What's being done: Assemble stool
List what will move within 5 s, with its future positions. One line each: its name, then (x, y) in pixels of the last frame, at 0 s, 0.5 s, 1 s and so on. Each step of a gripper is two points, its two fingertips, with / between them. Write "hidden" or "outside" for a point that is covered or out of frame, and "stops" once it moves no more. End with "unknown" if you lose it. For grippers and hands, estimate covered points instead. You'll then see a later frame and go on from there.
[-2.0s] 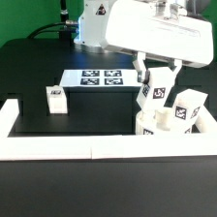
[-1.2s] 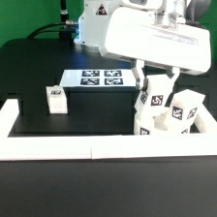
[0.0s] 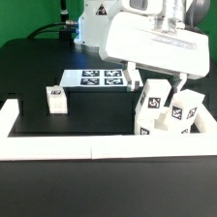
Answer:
gripper: (137, 92)/(170, 98) (137, 88)/(170, 93) (115, 44)/(152, 45) (129, 54)/(163, 51) (141, 59)/(177, 52) (141, 66)/(177, 60) (138, 72)/(171, 65) (142, 78)/(161, 69) (146, 82)/(152, 73) (156, 92)/(162, 82) (153, 95)/(159, 84)

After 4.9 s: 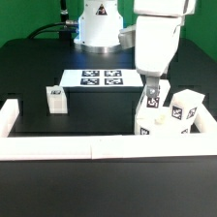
white stool leg: (153, 101) (152, 101) (152, 101) (154, 102) (158, 103) (160, 104) (164, 105) (171, 107) (179, 108) stops
white stool leg: (184, 111) (184, 111) (185, 111) (188, 112) (196, 112) (198, 110) (198, 107) (195, 103) (191, 99) stops
round white stool seat: (163, 126) (163, 126) (165, 126) (169, 126) (175, 126) stops
gripper: (153, 95)/(159, 84) (153, 93)/(159, 86) (150, 91)/(162, 87) (149, 90)/(168, 88) (148, 89)/(169, 89) (149, 88)/(166, 91) (155, 90)/(161, 93) (164, 89)/(162, 93) (182, 90)/(172, 95) (181, 86)/(175, 93) (178, 84)/(195, 89)

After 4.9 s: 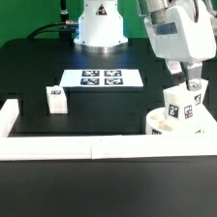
white stool leg: (179, 108) (179, 108) (179, 108) (179, 108) (179, 108) (182, 108) (185, 109) (185, 109) (186, 109) (190, 110) (199, 113)
white stool leg: (191, 99) (191, 99) (191, 99) (191, 99) (191, 99) (189, 98) (188, 97) (189, 96) (188, 95) (183, 93) (178, 94)
gripper: (179, 84)/(194, 89) (170, 82)/(207, 82) (159, 88)/(201, 84) (169, 97)/(204, 89) (169, 100)/(202, 91) (169, 108)/(202, 101) (176, 105)/(196, 104) (174, 104)/(194, 108) (181, 103)/(194, 111) (188, 101)/(191, 111) (209, 105)/(203, 112)

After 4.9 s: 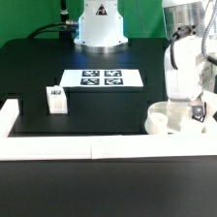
white stool leg: (199, 113) (197, 112) (195, 112) (195, 112) (195, 112) (195, 112) (195, 112) (195, 112) (194, 108) (189, 106) (177, 107)
white stool leg: (178, 94) (175, 96) (173, 98) (173, 98) (173, 98) (173, 98) (173, 98) (173, 98) (175, 95) (184, 92) (194, 95)
round white stool seat: (175, 123) (173, 125) (172, 125) (172, 125) (172, 125) (172, 125) (172, 125) (172, 125) (171, 123) (170, 118) (171, 117)
gripper: (207, 105)/(202, 112) (209, 105)/(204, 112) (201, 89)/outside (195, 90)/outside (194, 90)/outside (188, 91)/outside (182, 95)/(211, 86) (191, 105)/(212, 95) (196, 104)/(211, 98) (187, 102)/(205, 101) (168, 104)/(189, 107)

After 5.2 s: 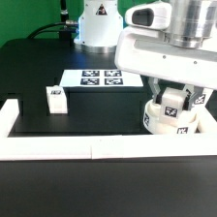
white stool leg: (172, 107) (169, 109) (169, 110) (170, 109) (170, 108) (177, 112) (179, 111) (170, 114) (172, 113) (185, 108) (187, 111)
white stool leg: (198, 97) (199, 100) (198, 101) (197, 101) (196, 100) (195, 97) (195, 96) (175, 94) (176, 94) (186, 90) (187, 92)
round white stool seat: (171, 118) (172, 122) (172, 122) (170, 121) (169, 120) (171, 120) (171, 120) (155, 122) (157, 122) (168, 118) (169, 121)
gripper: (161, 104)/(182, 109) (155, 103)/(173, 110) (154, 103)/(193, 113) (150, 103)/(190, 112) (160, 105)/(181, 110) (166, 109)/(187, 113) (168, 109)/(190, 112) (161, 113)/(182, 114) (160, 113)/(181, 113) (176, 107)/(197, 106) (175, 110)/(196, 109)

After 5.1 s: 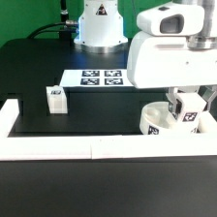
white stool leg: (187, 93) (189, 92) (188, 94) (188, 95) (186, 97) stops
round white stool seat: (170, 121) (172, 119) (173, 122) (175, 124) stops
gripper: (179, 112)/(199, 110) (178, 110)/(199, 108) (178, 112)/(199, 110) (179, 116)/(206, 112) (173, 116)/(212, 112) (167, 93)/(209, 88) (165, 95)/(207, 90) (124, 88)/(163, 81) (121, 89)/(157, 80) (91, 81)/(128, 74) (74, 83)/(109, 77)

